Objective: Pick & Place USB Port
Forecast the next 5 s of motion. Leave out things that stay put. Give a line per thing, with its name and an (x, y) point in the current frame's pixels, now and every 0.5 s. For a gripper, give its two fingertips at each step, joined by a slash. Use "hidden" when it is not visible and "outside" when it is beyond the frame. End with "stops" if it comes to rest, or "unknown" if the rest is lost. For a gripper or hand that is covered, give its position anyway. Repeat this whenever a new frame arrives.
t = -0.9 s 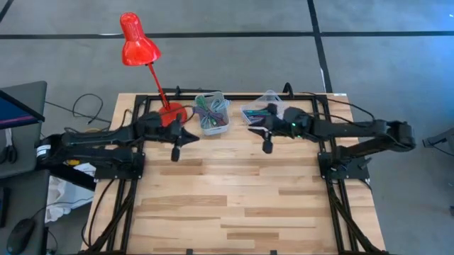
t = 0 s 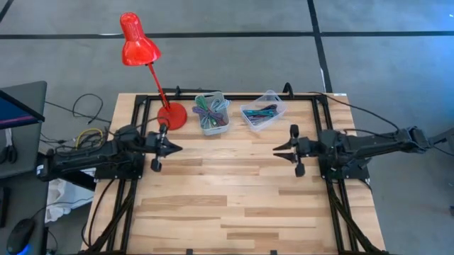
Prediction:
robot's left gripper: (183, 149)/(183, 149) (180, 152)/(180, 153) (180, 154)/(180, 155) (182, 153)/(182, 153) (183, 153)/(183, 154) (183, 155)/(183, 156) (183, 153)/(183, 153) (183, 158)/(183, 158) stops
robot's right gripper: (272, 154)/(272, 150) (284, 154)/(284, 150) (286, 153)/(286, 150) (286, 150)/(286, 147) stops

